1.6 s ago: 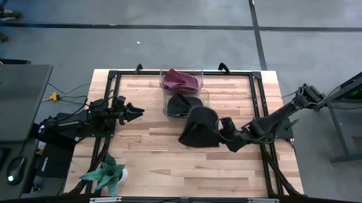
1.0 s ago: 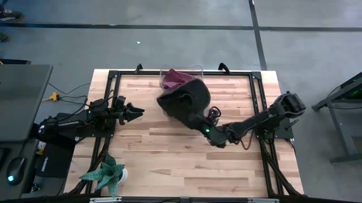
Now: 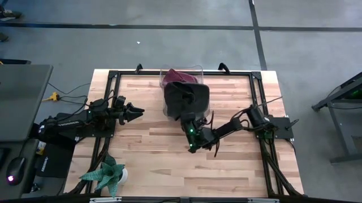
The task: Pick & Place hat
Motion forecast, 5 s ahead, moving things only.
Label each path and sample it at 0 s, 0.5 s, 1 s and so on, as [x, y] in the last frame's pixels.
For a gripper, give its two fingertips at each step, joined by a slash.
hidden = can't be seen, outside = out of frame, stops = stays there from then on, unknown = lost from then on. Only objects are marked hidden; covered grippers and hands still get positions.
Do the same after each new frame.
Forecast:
black baseball cap: [187, 100] [188, 99] [187, 97] [185, 97] [182, 96] [183, 97] [183, 93] [187, 90] [195, 91] [201, 92] [203, 94]
robot's right gripper: [182, 107]/[182, 107] [184, 106]/[184, 106] [183, 104]/[183, 104] [181, 105]/[181, 105] [177, 101]/[177, 101] [178, 102]/[178, 102] [180, 102]/[180, 102] [191, 93]/[191, 93] [194, 90]/[194, 90] [200, 101]/[200, 101] [200, 102]/[200, 102]

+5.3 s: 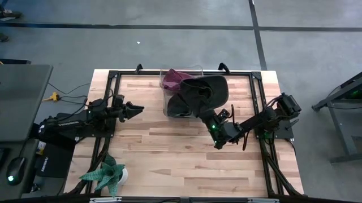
black baseball cap: [204, 94] [201, 94] [199, 93] [197, 93] [195, 92] [195, 91] [194, 91] [194, 91] [194, 91] [187, 93] [185, 87]
robot's left gripper: [144, 109]/[142, 112] [146, 104]/[145, 109] [166, 96]/[167, 97] [173, 93]/[174, 94] [179, 94]/[180, 96] [178, 94]/[179, 98] [182, 90]/[185, 95] [185, 93]/[187, 96] [186, 95]/[186, 95] [186, 96]/[186, 96] [184, 86]/[184, 86]
robot's right gripper: [200, 102]/[200, 102] [198, 101]/[198, 101] [196, 102]/[196, 102] [195, 102]/[195, 102] [192, 100]/[192, 100] [192, 100]/[192, 100] [191, 99]/[191, 99] [191, 99]/[191, 99] [191, 100]/[191, 100] [187, 101]/[188, 102] [183, 113]/[186, 113]

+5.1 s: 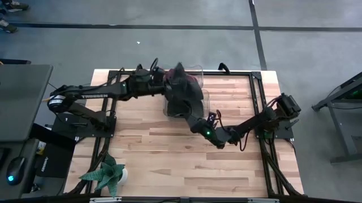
black baseball cap: [184, 85] [183, 78] [184, 89] [191, 95] [195, 96] [193, 95] [196, 99] [195, 98] [192, 98] [187, 100] [176, 101]
robot's left gripper: [184, 85]/[184, 85] [182, 78]/[182, 78] [183, 87]/[183, 87] [192, 92]/[192, 92] [198, 94]/[198, 94] [196, 92]/[196, 92] [198, 96]/[198, 96] [196, 95]/[197, 95] [190, 96]/[192, 97] [186, 92]/[187, 92] [168, 92]/[168, 92]
robot's right gripper: [184, 114]/[186, 114] [184, 121]/[188, 119] [205, 112]/[206, 111] [217, 106]/[217, 106] [217, 107]/[217, 107] [217, 107]/[217, 107] [217, 107]/[217, 107] [217, 108]/[217, 108] [215, 109]/[215, 109] [209, 108]/[209, 108] [205, 104]/[205, 104]

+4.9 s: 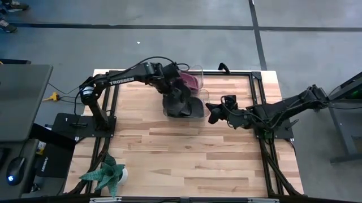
robot's left gripper: [171, 93]/[171, 93] [166, 94]/[166, 94] [164, 93]/[166, 95] [164, 93]/[168, 96] [165, 95]/[165, 95] [170, 98]/[170, 98] [170, 98]/[170, 98] [170, 98]/[170, 98] [171, 97]/[171, 98] [170, 82]/[175, 91] [172, 74]/[178, 83]
robot's right gripper: [206, 105]/[206, 105] [197, 104]/[197, 104] [187, 98]/[189, 96] [190, 92]/[191, 89] [187, 95]/[190, 88] [187, 92]/[190, 85] [186, 93]/[188, 85] [184, 90]/[185, 86] [184, 90]/[184, 90] [184, 91]/[184, 91] [194, 91]/[194, 91]

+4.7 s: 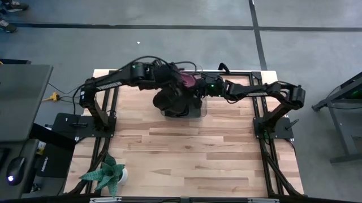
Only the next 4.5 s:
black baseball cap: [171, 101] [174, 102] [177, 104] stops
robot's left gripper: [171, 74]/[178, 84] [172, 75]/[179, 84] [169, 76]/[176, 84] [161, 66]/[166, 72] [157, 61]/[160, 64] [145, 67]/[147, 71] [137, 89]/[137, 90] [132, 101]/[132, 101] [139, 103]/[139, 103] [141, 107]/[141, 107]
robot's right gripper: [187, 89]/[187, 89] [195, 89]/[195, 89] [193, 95]/[193, 94] [192, 97]/[192, 97] [191, 99]/[192, 94] [200, 97]/[201, 91] [215, 98]/[215, 98] [224, 99]/[224, 99] [232, 95]/[232, 95] [227, 101]/[227, 101]

